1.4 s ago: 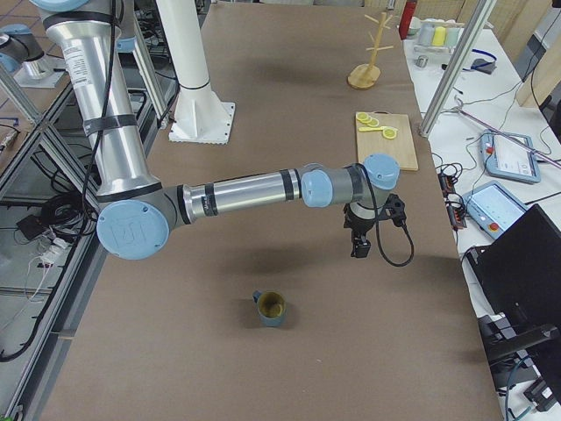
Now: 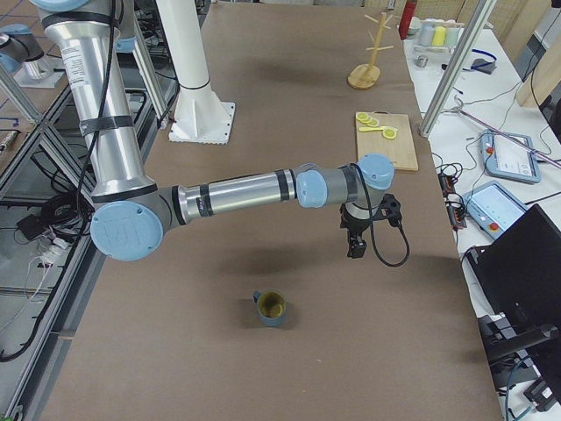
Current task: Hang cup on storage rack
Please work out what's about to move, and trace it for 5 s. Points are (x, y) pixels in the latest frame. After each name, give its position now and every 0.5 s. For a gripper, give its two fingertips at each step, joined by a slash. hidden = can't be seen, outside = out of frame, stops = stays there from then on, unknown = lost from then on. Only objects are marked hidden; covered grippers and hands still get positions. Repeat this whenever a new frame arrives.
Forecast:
robot's right gripper: (343, 228)/(350, 254) (334, 226)/(341, 252) (311, 241)/(317, 268) (295, 263)/(298, 293) (279, 297)/(281, 328) (273, 304)/(274, 336) (272, 305)/(273, 336) (274, 309)/(275, 340) (275, 310)/(276, 336) (275, 311)/(276, 331) (277, 317)/(277, 319)

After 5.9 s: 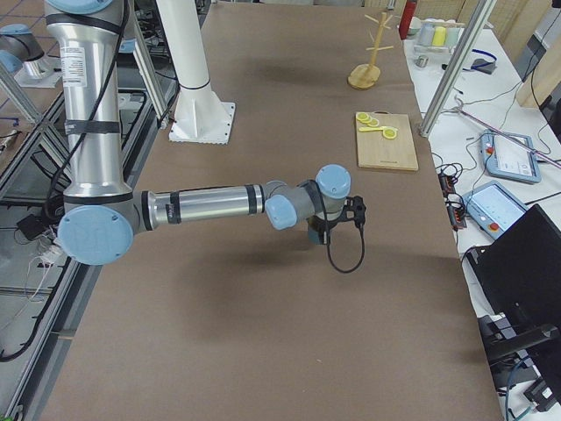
blue cup with yellow interior: (318, 230) (315, 177) (311, 128) (302, 124) (292, 121) stops
robot's left gripper: outside outside outside (325, 7)/(319, 12) (316, 27)/(308, 29) (309, 51)/(299, 52) (308, 65)/(296, 68) (305, 71)/(292, 76) (291, 76)/(276, 81) (281, 84)/(265, 86) (285, 92)/(269, 95)
robot's right gripper: (321, 234)/(321, 235) (326, 167)/(326, 168) (310, 129)/(310, 130) (299, 121)/(299, 122) (291, 121)/(291, 121) (291, 114)/(291, 121) (309, 105)/(307, 122) (323, 113)/(322, 131) (335, 120)/(334, 139) (335, 118)/(334, 137) (334, 124)/(332, 144)

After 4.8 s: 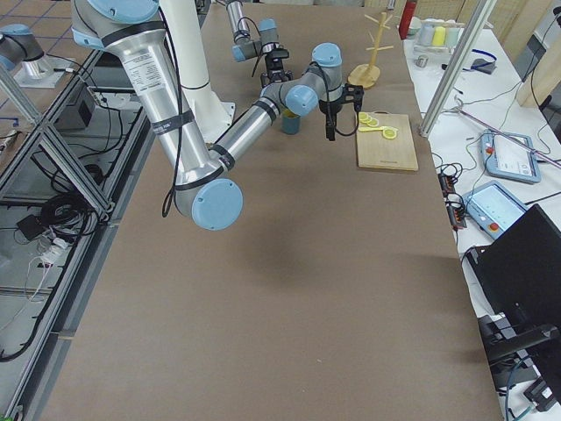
blue cup with yellow interior: (291, 120) (291, 120) (291, 120) (291, 120) (291, 120) (291, 120) (295, 113) (298, 107) (313, 93) (335, 76) (355, 58)
robot's left gripper: (283, 89)/(267, 91) (286, 95)/(269, 98) (287, 100)/(271, 103) (284, 103)/(269, 106) (283, 104)/(269, 108) (284, 105)/(271, 108) (283, 107)/(276, 108) (285, 101)/(281, 102) (300, 84)/(298, 83) (324, 64)/(324, 62) (340, 49)/(341, 46)
robot's right gripper: (334, 120)/(332, 140) (335, 132)/(334, 152) (334, 144)/(334, 165) (333, 152)/(333, 173) (333, 154)/(333, 175) (334, 155)/(333, 176) (334, 155)/(333, 176) (334, 156)/(333, 177) (331, 161)/(330, 181) (330, 161)/(329, 182) (325, 173)/(327, 194)

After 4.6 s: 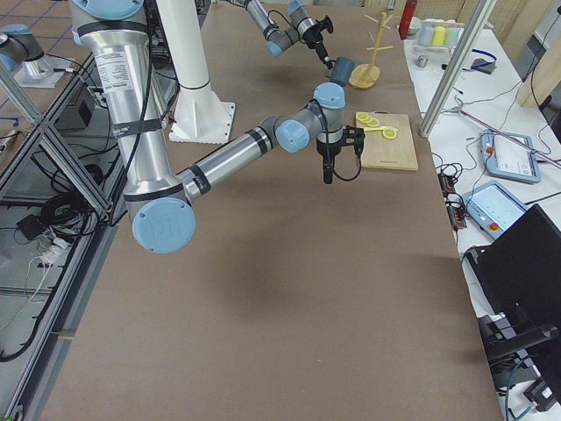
blue cup with yellow interior: (341, 71) (360, 53) (378, 37) (384, 34) (391, 31) (396, 28) (393, 28) (391, 29) stops
robot's left gripper: (329, 60)/(329, 58) (345, 43)/(347, 40) (366, 25)/(369, 21) (380, 19)/(382, 14) (385, 16)/(388, 12) (385, 17)/(387, 12) (382, 16)/(385, 12) (380, 15)/(382, 12) (378, 17)/(381, 12) (371, 21)/(383, 4) (364, 11)/outside
robot's right gripper: (329, 163)/(328, 183) (325, 179)/(328, 200) (325, 184)/(329, 206) (325, 184)/(330, 205) (326, 184)/(331, 205) (326, 181)/(331, 202) (327, 178)/(332, 199) (327, 176)/(333, 197) (327, 176)/(333, 197) (327, 176)/(333, 197) (332, 180)/(337, 202)

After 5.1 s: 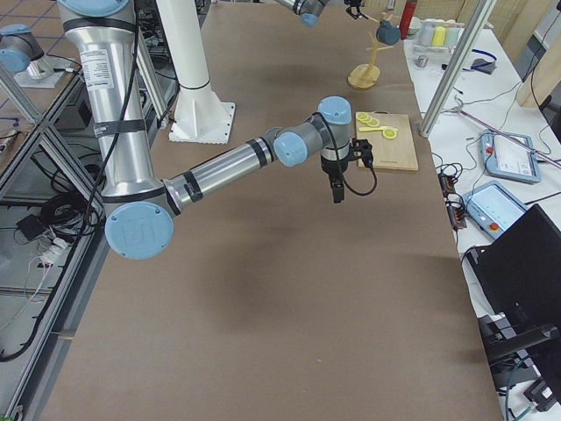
robot's left gripper: (363, 10)/outside (352, 6)/outside outside outside outside outside outside outside stops
robot's right gripper: (332, 181)/(338, 202) (333, 189)/(338, 211) (339, 203)/(342, 228) (339, 242)/(344, 270) (317, 273)/(323, 304) (302, 284)/(310, 316) (301, 288)/(308, 320) (297, 296)/(302, 329) (299, 300)/(304, 334) (300, 303)/(305, 336) (300, 310)/(304, 344)

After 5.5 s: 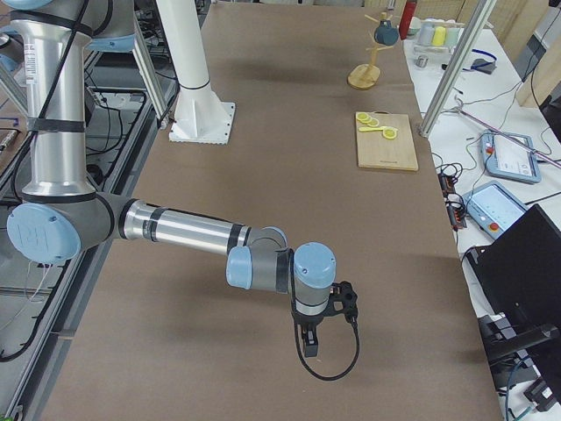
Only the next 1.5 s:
robot's right gripper: (303, 315)/(308, 349) (305, 309)/(310, 343) (315, 297)/(321, 330) (319, 289)/(326, 321)

